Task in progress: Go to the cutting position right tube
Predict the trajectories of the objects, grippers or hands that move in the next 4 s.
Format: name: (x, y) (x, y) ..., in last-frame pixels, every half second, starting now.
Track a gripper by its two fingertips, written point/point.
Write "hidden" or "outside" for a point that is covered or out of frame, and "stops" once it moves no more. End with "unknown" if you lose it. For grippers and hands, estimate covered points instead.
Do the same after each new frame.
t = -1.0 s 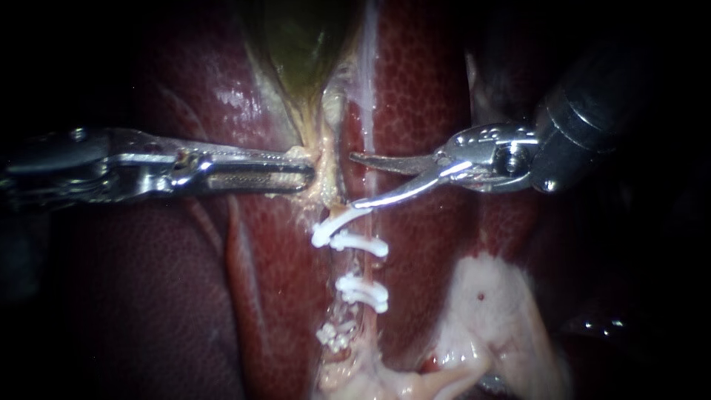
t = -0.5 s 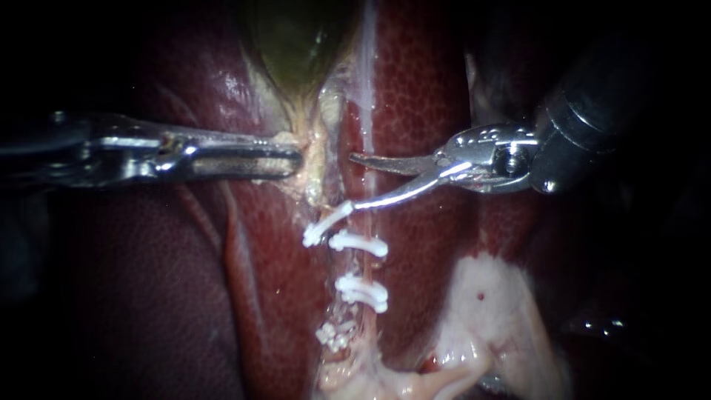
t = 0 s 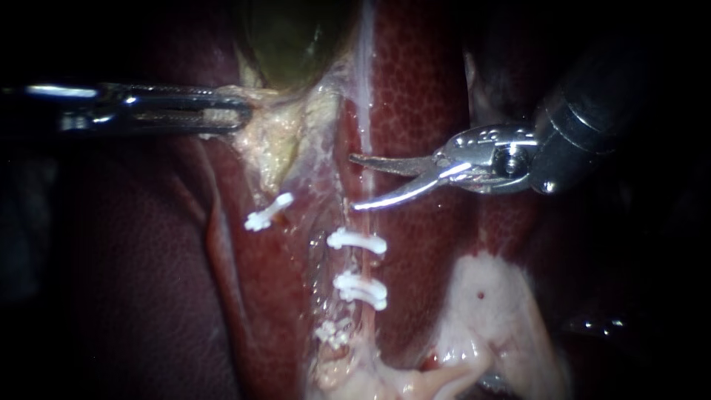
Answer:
gallbladder neck with clipped duct: (273, 142) (261, 134) (259, 134) (259, 134) (259, 134) (260, 135) (261, 136) stops
thin tube with white clips: (366, 253) (364, 252) (364, 252) (364, 252) (364, 252) (363, 253) (359, 254) (349, 254) (345, 256)
left gripper: (251, 106)/(250, 118) (233, 94)/(232, 107) (230, 96)/(229, 108) (229, 99)/(228, 110) (229, 99)/(228, 110) (231, 100)/(230, 111) (232, 101)/(231, 112) stops
right gripper: (349, 158)/(353, 207) (348, 160)/(353, 209) (360, 207)/(368, 256) (383, 224)/(389, 270) (371, 238)/(370, 282) (358, 250)/(355, 291) (348, 263)/(342, 304) (317, 271)/(324, 309) (304, 264)/(310, 304)

